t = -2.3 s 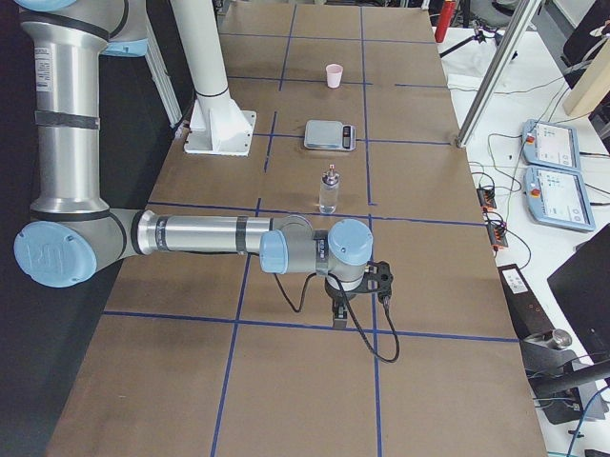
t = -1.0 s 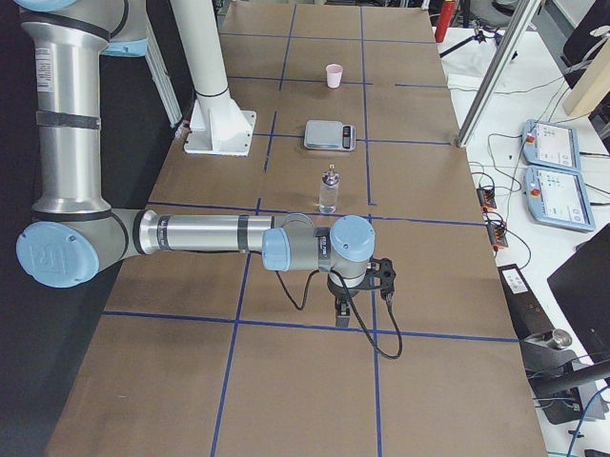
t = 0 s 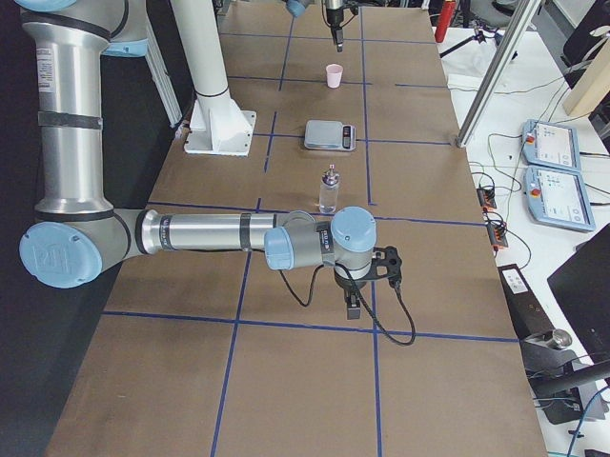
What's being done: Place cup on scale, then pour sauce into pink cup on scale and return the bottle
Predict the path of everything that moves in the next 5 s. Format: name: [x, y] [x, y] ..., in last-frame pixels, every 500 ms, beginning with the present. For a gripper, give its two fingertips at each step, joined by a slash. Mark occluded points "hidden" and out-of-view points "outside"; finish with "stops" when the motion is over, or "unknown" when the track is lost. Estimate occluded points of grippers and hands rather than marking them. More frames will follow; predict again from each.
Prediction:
pink cup: [334, 75] [334, 75] [334, 75] [333, 74] [332, 72] [331, 72] [329, 88] [327, 104] [327, 119] stops
right gripper: [354, 319]/[353, 308] [354, 317]/[354, 306] [355, 315]/[354, 304] [355, 314]/[355, 303] [355, 313]/[355, 301] [356, 311]/[356, 300] [357, 307]/[356, 296] [357, 305]/[356, 293] stops
left gripper: [340, 51]/[338, 46] [338, 60]/[337, 54] [336, 68]/[335, 63] [334, 68]/[333, 64] [333, 66]/[332, 62] [331, 66]/[330, 63] [327, 82]/[326, 78] [324, 97]/[322, 94] [324, 111]/[322, 107] [323, 106]/[319, 100] [323, 101]/[316, 94]

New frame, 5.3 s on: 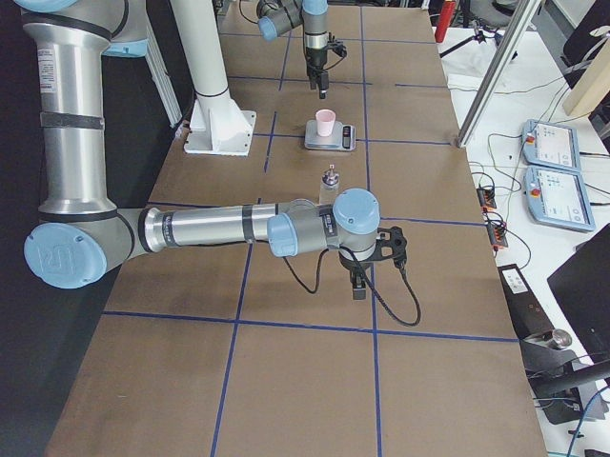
right gripper: [359, 299]/[358, 288] [335, 248]/[336, 239] [311, 197]/[315, 190] [299, 185]/[305, 181] [290, 181]/[299, 180] [289, 183]/[299, 182] [293, 190]/[303, 187] [302, 199]/[311, 195] [310, 205]/[318, 200] [317, 207]/[325, 201] [325, 209]/[331, 202]
left gripper: [322, 98]/[314, 89] [332, 72]/[327, 65] [342, 46]/[340, 41] [347, 35]/[345, 30] [350, 27]/[348, 22] [349, 21]/[348, 16] outside outside outside outside outside

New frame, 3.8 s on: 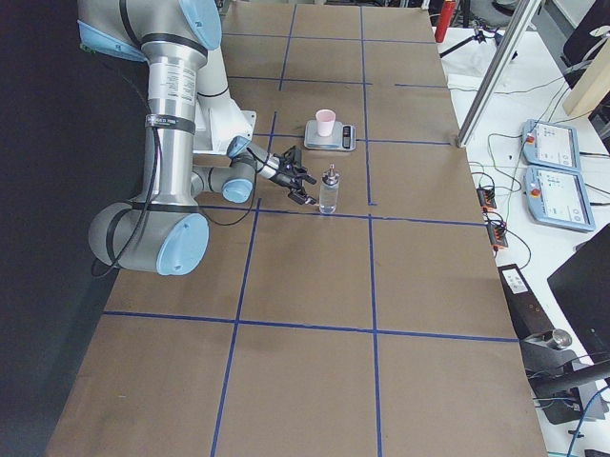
clear glass sauce bottle: [329, 191] [329, 191] [329, 191] [329, 191] [333, 187] [340, 177] [347, 165] [350, 146] [354, 126] [351, 121] [344, 127]
right gripper: [307, 205]/[315, 200] [314, 207]/[322, 201] [322, 209]/[329, 202] [326, 208]/[331, 201] [330, 202]/[335, 195] [340, 190]/[345, 184] [348, 176]/[353, 169] [354, 154]/[357, 147] [359, 133]/[361, 126] [356, 127]/[359, 119] [349, 133]/[353, 125]

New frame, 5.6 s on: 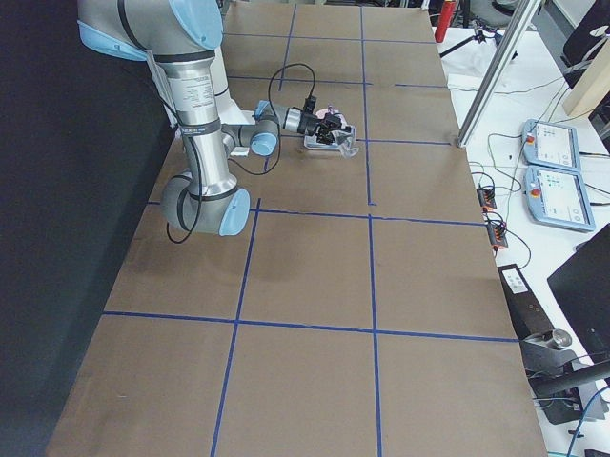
right gripper: [342, 142]/[348, 131] [343, 139]/[349, 125] [344, 136]/[351, 118] [344, 134]/[351, 115] [344, 135]/[351, 116] [343, 135]/[350, 116] [342, 134]/[350, 117] [341, 131]/[349, 119] [341, 135]/[348, 126] [340, 143]/[346, 135] [340, 151]/[345, 144]

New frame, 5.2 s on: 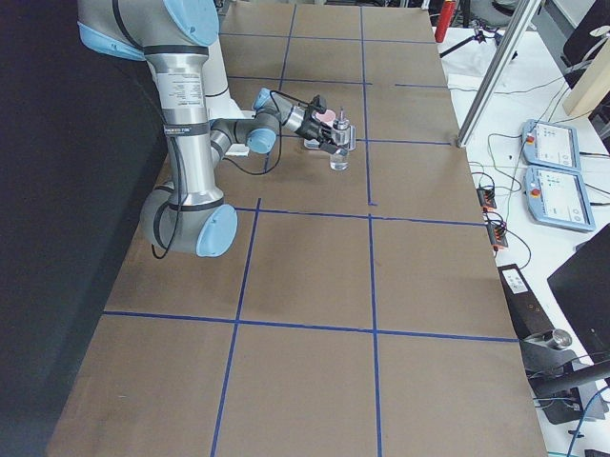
clear glass sauce bottle: [340, 144] [343, 160] [346, 176] [346, 188] [341, 190] [338, 194] [335, 197] stops
right gripper: [339, 153]/[344, 147] [341, 171]/[346, 165] [342, 189]/[348, 184] [341, 202]/[347, 198] [335, 204]/[342, 201] [332, 207]/[339, 204] [329, 211]/[336, 208] [324, 212]/[331, 210] [315, 212]/[323, 211] [301, 200]/[309, 202] [281, 180]/[289, 185]

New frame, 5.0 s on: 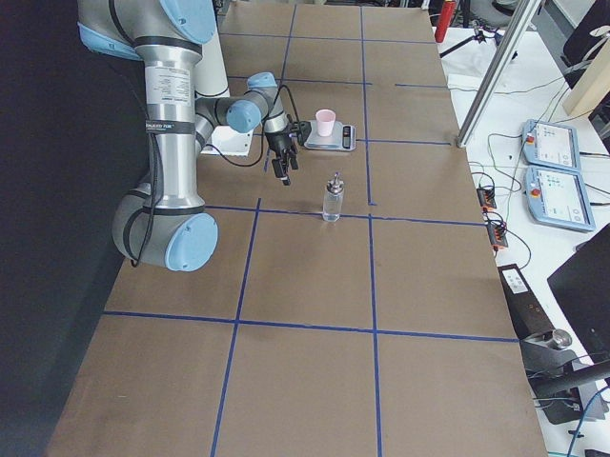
right gripper: [280, 179]/[288, 184] [308, 190]/[315, 189] [336, 200]/[341, 194] [347, 247]/[352, 240] [354, 302]/[360, 295] [349, 317]/[353, 309] [344, 329]/[346, 319] [338, 340]/[338, 329] [339, 339]/[339, 327] [341, 336]/[341, 325] [343, 334]/[343, 323]

